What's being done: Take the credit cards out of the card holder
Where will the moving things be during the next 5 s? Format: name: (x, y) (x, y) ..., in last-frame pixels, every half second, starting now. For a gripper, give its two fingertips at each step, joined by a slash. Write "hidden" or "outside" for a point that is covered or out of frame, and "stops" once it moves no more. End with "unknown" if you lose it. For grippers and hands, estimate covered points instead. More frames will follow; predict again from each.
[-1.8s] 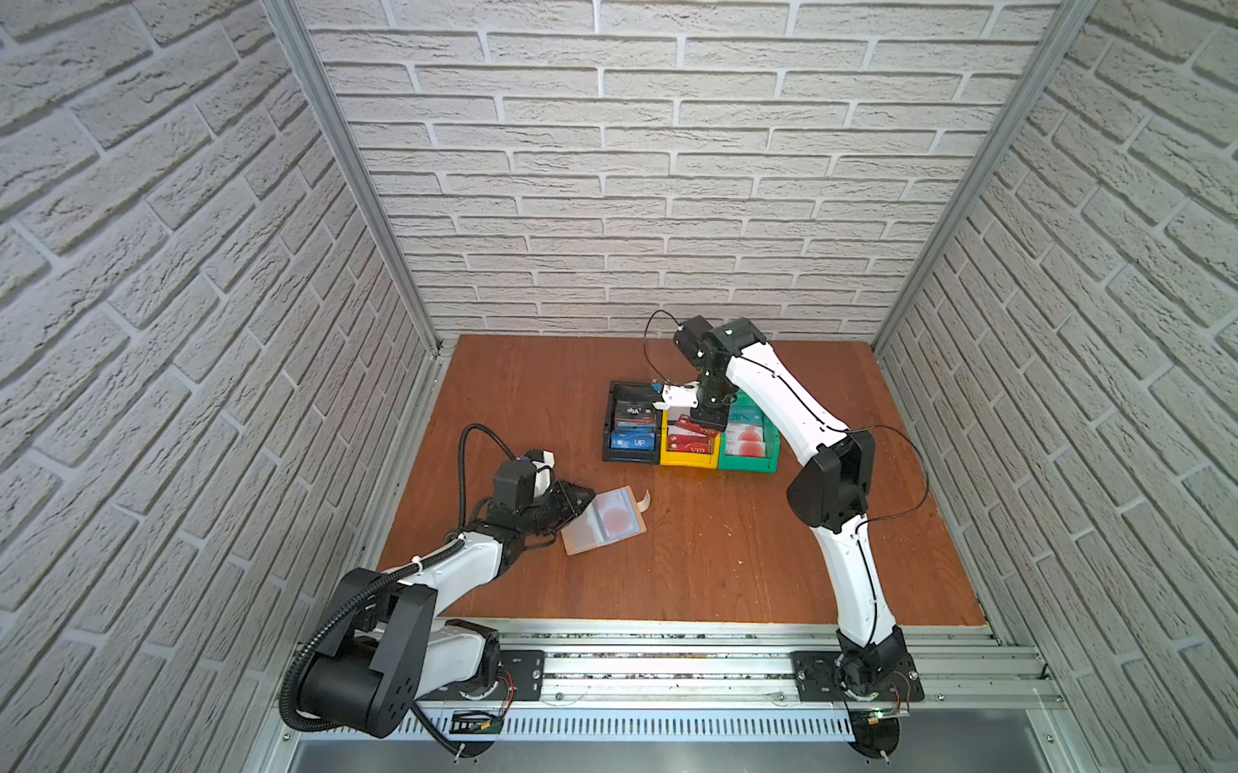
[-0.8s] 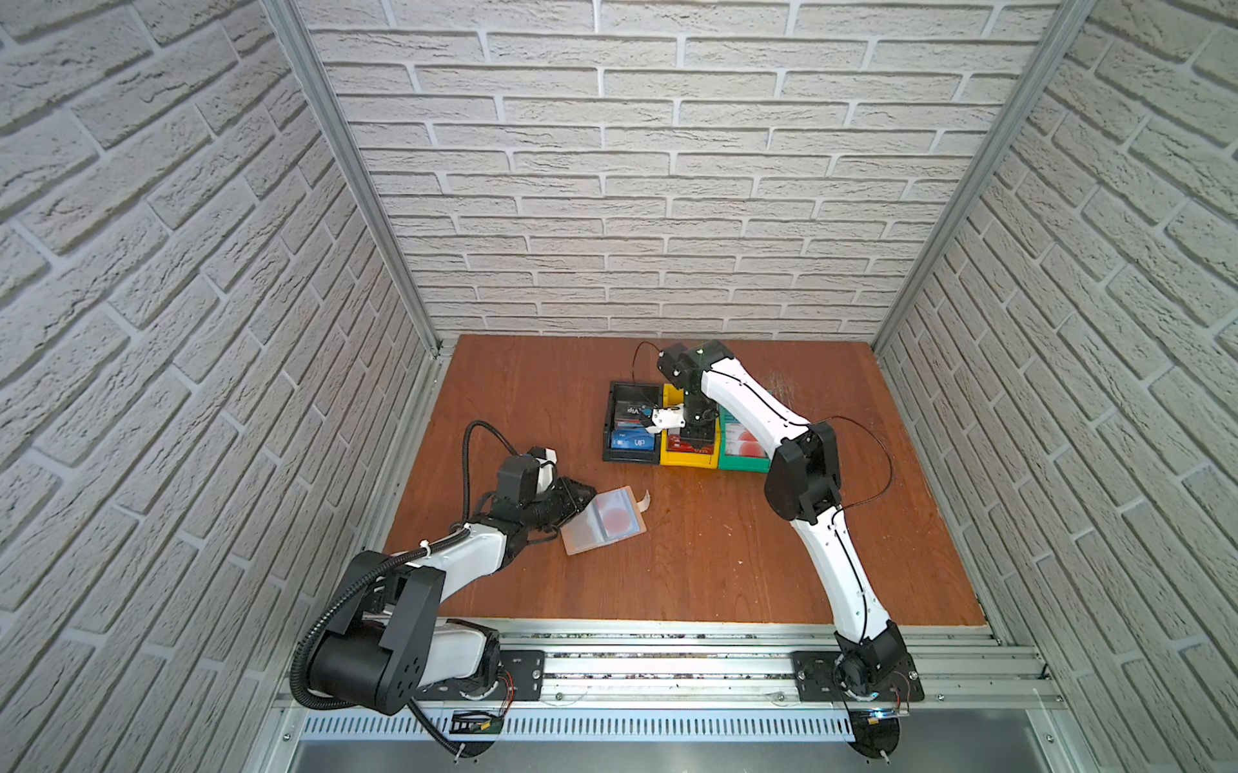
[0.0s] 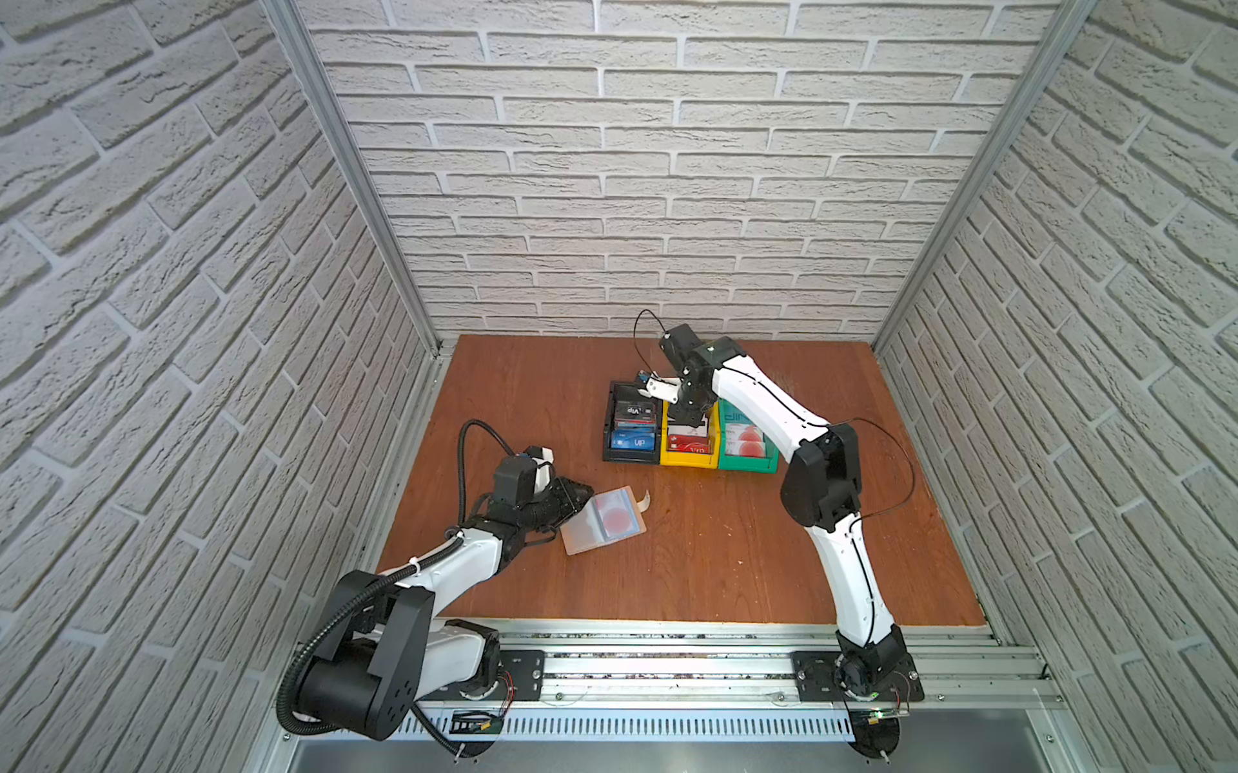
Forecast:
left gripper: (592, 491)/(588, 499) (584, 511)/(580, 519) (575, 523)/(573, 531) (576, 520)/(574, 528) (578, 519)/(576, 526) (577, 514)/(574, 521) (584, 498)/(580, 507) (594, 487)/(589, 498) (604, 489)/(597, 499) (606, 501)/(598, 510) (592, 510)/(586, 519)
right gripper: (683, 419)/(693, 423) (614, 487)/(624, 492) (621, 501)/(628, 505) (631, 502)/(637, 506) (631, 502)/(637, 506) (631, 504)/(636, 508) stops

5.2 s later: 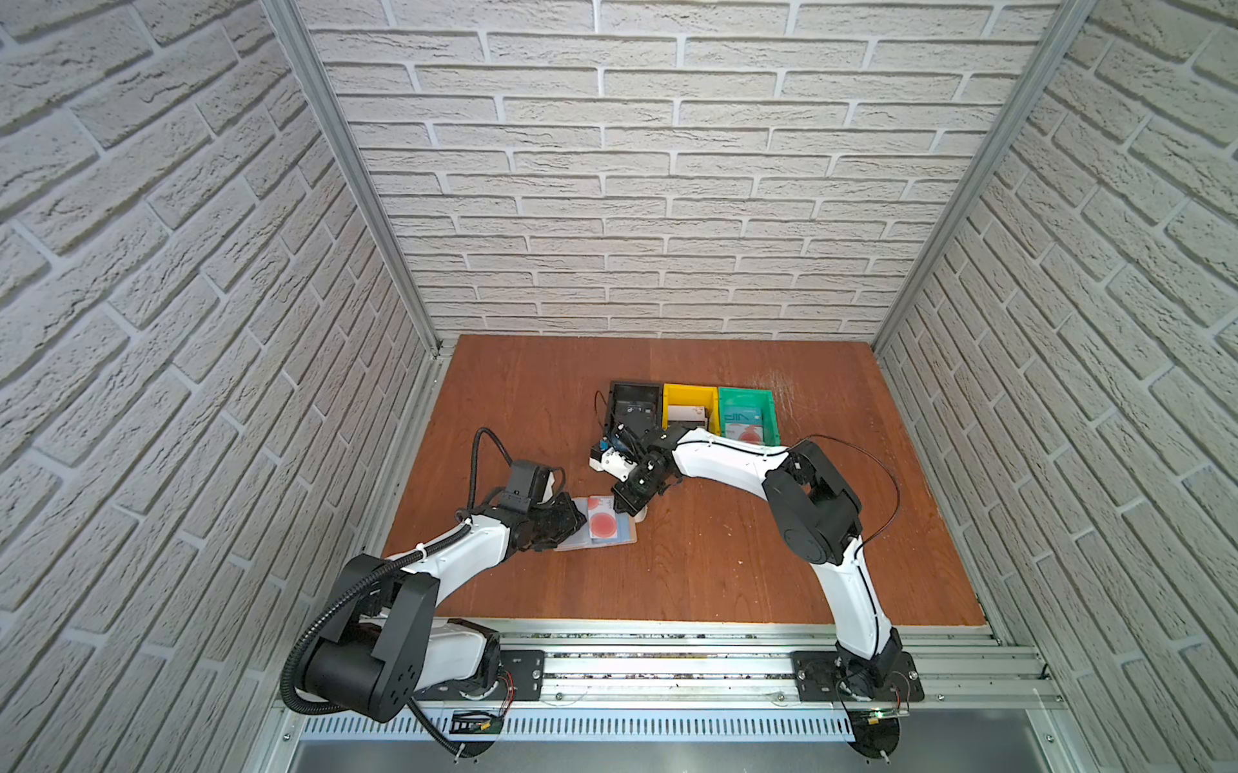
white card with red circles: (602, 518) (601, 518) (600, 518) (600, 518) (600, 518) (600, 518) (601, 518) (598, 520) (589, 523) (573, 515) (581, 484)
left gripper: (586, 514)/(580, 524) (586, 513)/(581, 523) (586, 513)/(582, 522) (588, 511)/(584, 521) (591, 511)/(587, 520) (592, 512)/(589, 519) (592, 512)/(590, 518) (588, 515)/(587, 518) (580, 517)/(578, 521) (564, 510)/(562, 516) (572, 480)/(572, 486)
right gripper: (623, 510)/(629, 514) (622, 510)/(628, 514) (621, 510)/(627, 514) (621, 510)/(627, 514) (621, 510)/(627, 514) (621, 510)/(627, 514) (621, 510)/(627, 514) (619, 510)/(625, 514) (618, 510)/(624, 514) (618, 505)/(623, 509) (623, 484)/(630, 490)

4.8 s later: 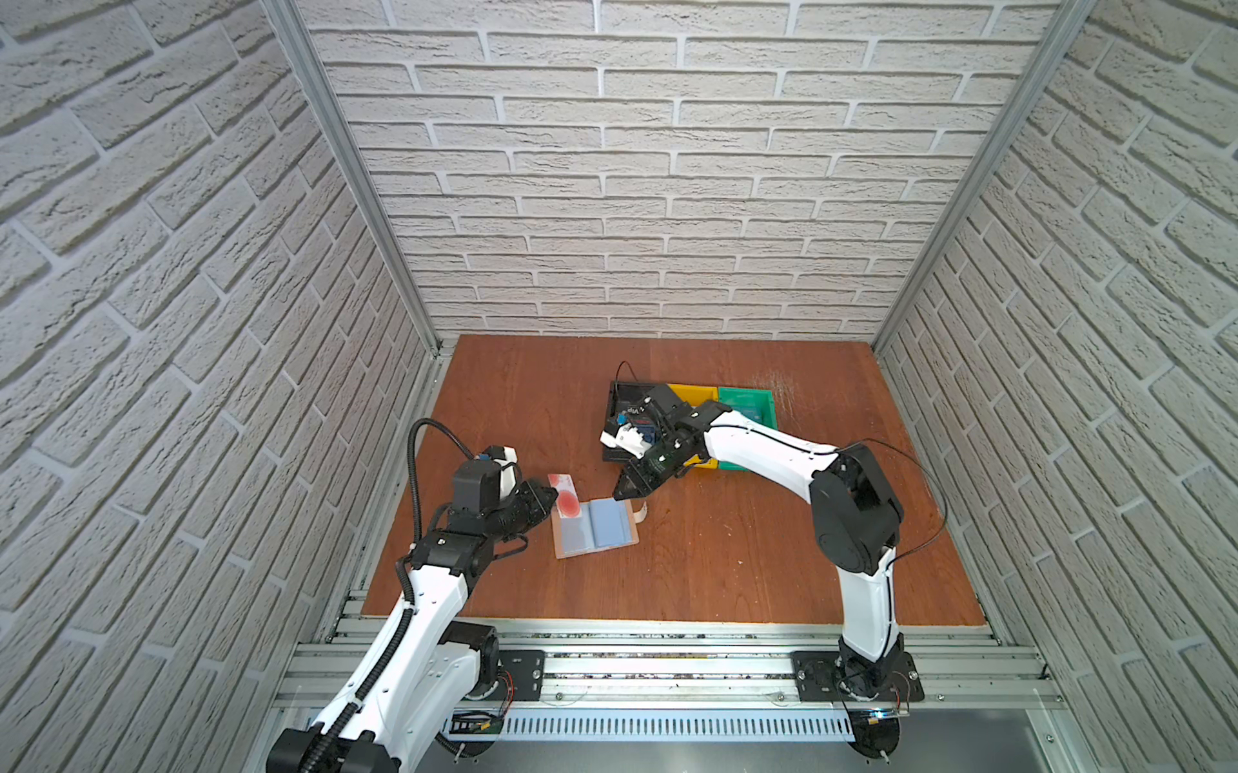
white card with red circles: (565, 495) (600, 472) (594, 468) (589, 468) (588, 470) (588, 470) (588, 470) (596, 459) (638, 442) (731, 417) (746, 421)
left gripper: (557, 491)/(557, 497) (590, 468)/(590, 473) (584, 465)/(584, 470) (579, 466)/(579, 470) (578, 468)/(578, 472) (578, 468)/(578, 472) (578, 468)/(578, 472) (584, 477)/(583, 486) (587, 479)/(586, 490) (584, 468)/(586, 478) (588, 457)/(590, 467)
right gripper: (619, 495)/(625, 499) (629, 472)/(636, 481) (618, 465)/(626, 476) (609, 461)/(616, 472) (606, 460)/(613, 472) (598, 462)/(604, 472) (596, 468)/(600, 472) (606, 458)/(609, 462) (648, 443)/(652, 447) (740, 421)/(744, 425) (757, 419)/(761, 423)

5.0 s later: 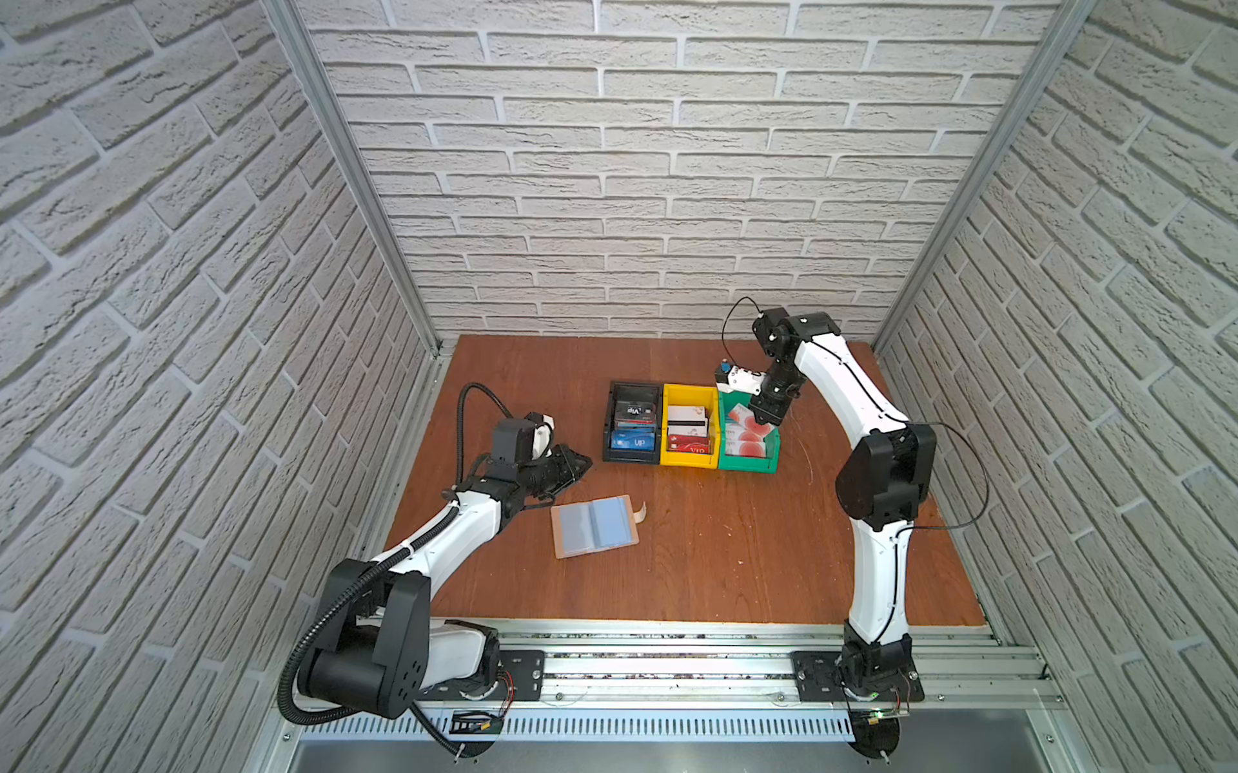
left gripper: (588, 456)/(590, 466) (586, 456)/(588, 466) (585, 456)/(587, 466) (579, 456)/(580, 466) (564, 456)/(566, 466) (551, 456)/(553, 466) (544, 473)/(545, 483) (518, 461)/(527, 479) (505, 453)/(516, 476) stops
right gripper: (758, 419)/(762, 423) (760, 421)/(764, 425) (755, 436)/(760, 440) (752, 436)/(759, 442) (750, 414)/(759, 426) (749, 394)/(760, 412) (731, 439)/(745, 452) (761, 441)/(772, 462) (777, 444)/(787, 470) (774, 448)/(785, 475) (772, 452)/(784, 480)

